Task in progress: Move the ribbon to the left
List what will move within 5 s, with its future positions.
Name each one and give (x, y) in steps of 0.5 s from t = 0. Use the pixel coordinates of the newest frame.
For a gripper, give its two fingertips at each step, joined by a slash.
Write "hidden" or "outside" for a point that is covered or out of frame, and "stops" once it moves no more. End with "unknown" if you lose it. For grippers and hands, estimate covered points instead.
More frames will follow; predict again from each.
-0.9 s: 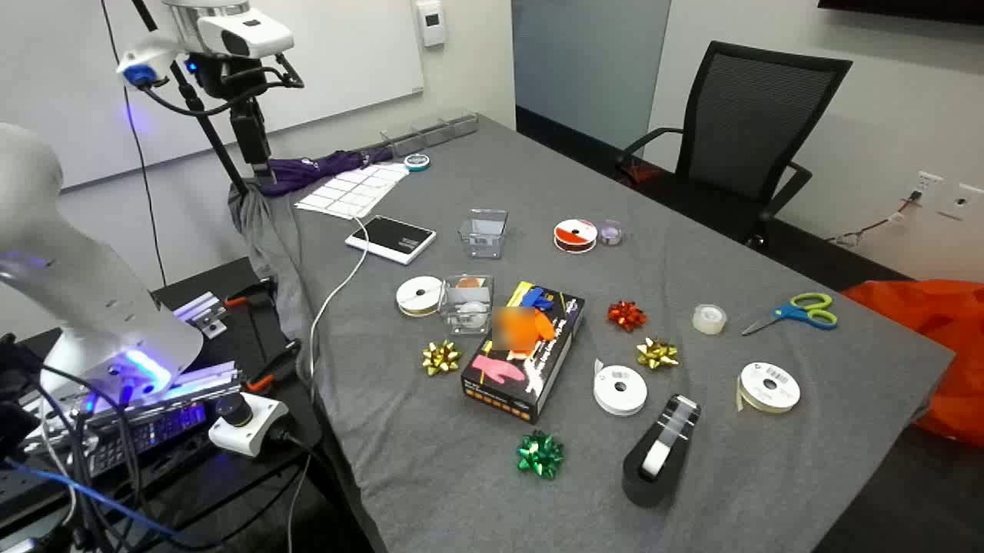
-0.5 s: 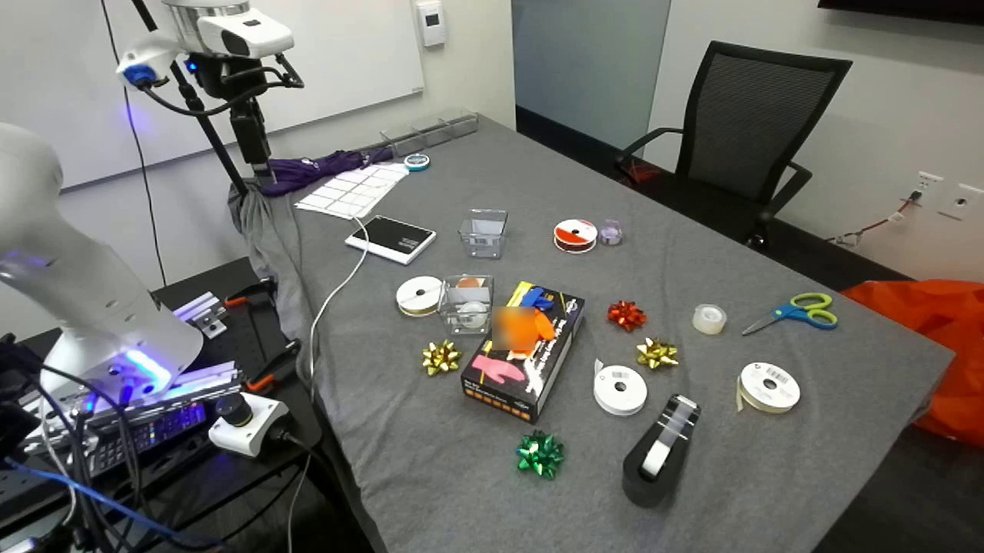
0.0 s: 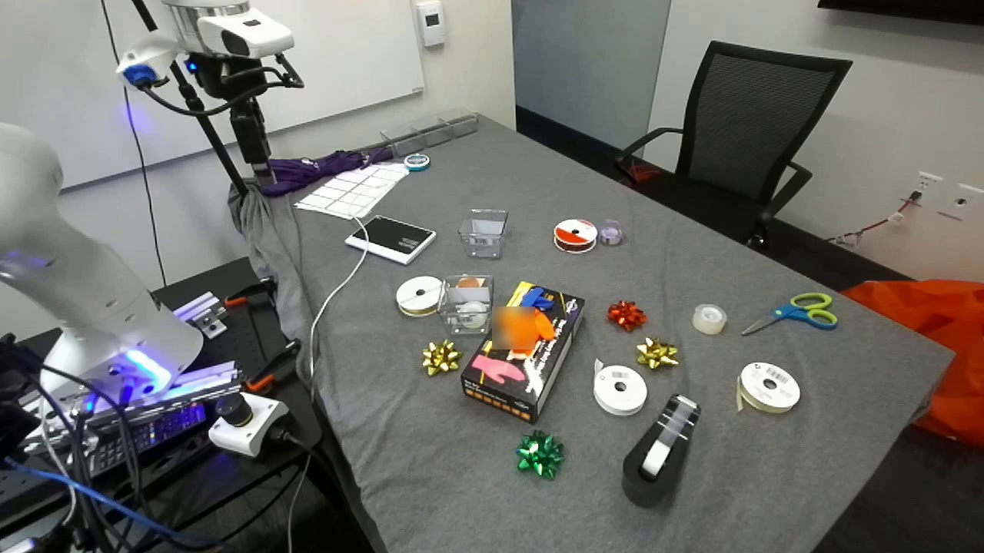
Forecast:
gripper: (269, 181)/(265, 156) (284, 183)/(279, 158) (320, 203)/(312, 176) (364, 240)/(356, 213) (416, 272)/(398, 250) (428, 289)/(405, 266) (424, 290)/(403, 263) (425, 300)/(406, 268) (441, 325)/(422, 293) (435, 360)/(416, 326) (442, 359)/(421, 326)

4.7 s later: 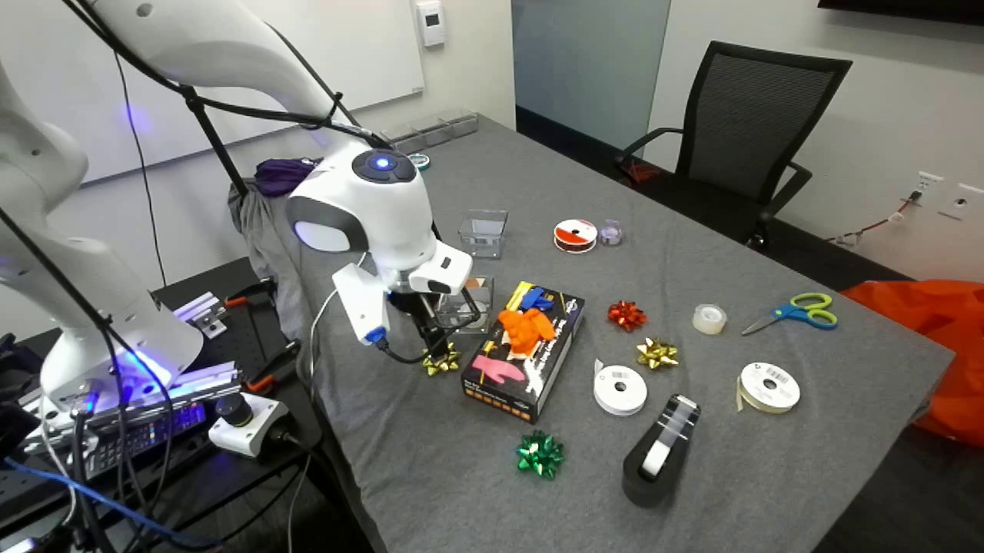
gold gift bow: (441, 358) (442, 360) (443, 360) (444, 354) (430, 336) (411, 297) (409, 238) (444, 214) (478, 200) (510, 212) (542, 224)
gripper: (438, 358)/(418, 325) (447, 366)/(428, 336) (451, 367)/(443, 355) (451, 355)/(450, 353) (436, 337)/(436, 336) (413, 298)/(413, 298) (411, 235)/(411, 235) (439, 201)/(439, 200) (481, 196)/(481, 195) (523, 202)/(523, 202) (552, 223)/(552, 222)

